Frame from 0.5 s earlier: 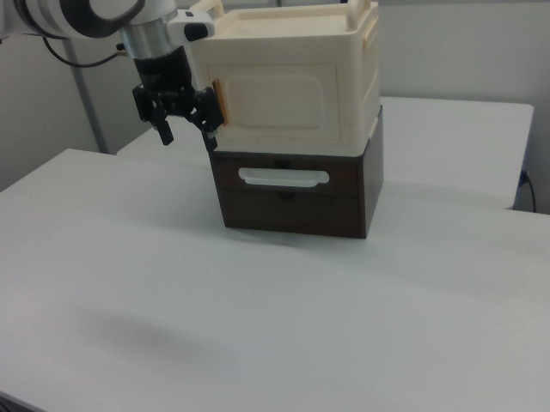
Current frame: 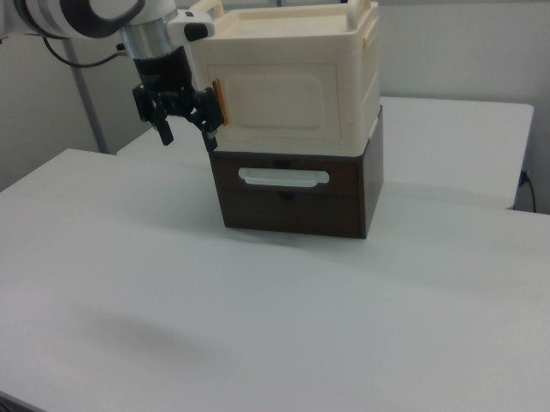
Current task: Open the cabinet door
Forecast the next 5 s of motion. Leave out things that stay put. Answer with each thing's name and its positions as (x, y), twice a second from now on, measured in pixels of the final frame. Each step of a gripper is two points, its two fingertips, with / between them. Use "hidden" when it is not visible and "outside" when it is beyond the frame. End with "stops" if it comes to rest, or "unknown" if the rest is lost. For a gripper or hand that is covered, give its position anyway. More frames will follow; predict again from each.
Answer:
cream cabinet door with copper handle: (276, 103) (276, 103) (276, 103) (276, 103) (276, 103) (276, 103) (276, 103) (276, 103) (276, 104) (275, 109) (273, 114)
gripper: (212, 149)/(172, 143) (212, 149)/(172, 144) (214, 151)/(171, 149) (210, 146)/(182, 144) (211, 110)/(201, 108) (233, 91)/(215, 86) (230, 89)/(212, 84) (221, 86)/(213, 84) (220, 87)/(213, 86) (213, 98)/(205, 96) (218, 115)/(205, 110)

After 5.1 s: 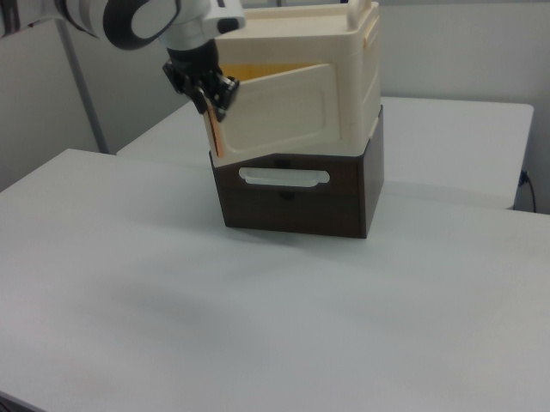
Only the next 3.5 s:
cream cabinet door with copper handle: (273, 115) (279, 120) (285, 126) (289, 129) (296, 131) (313, 133) (324, 135) (323, 135)
gripper: (222, 119)/(206, 113) (273, 149)/(229, 132) (308, 146)/(261, 127) (277, 111)/(237, 91) (304, 136)/(264, 119) (299, 129)/(256, 118) (216, 121)/(179, 109) (191, 141)/(155, 133)

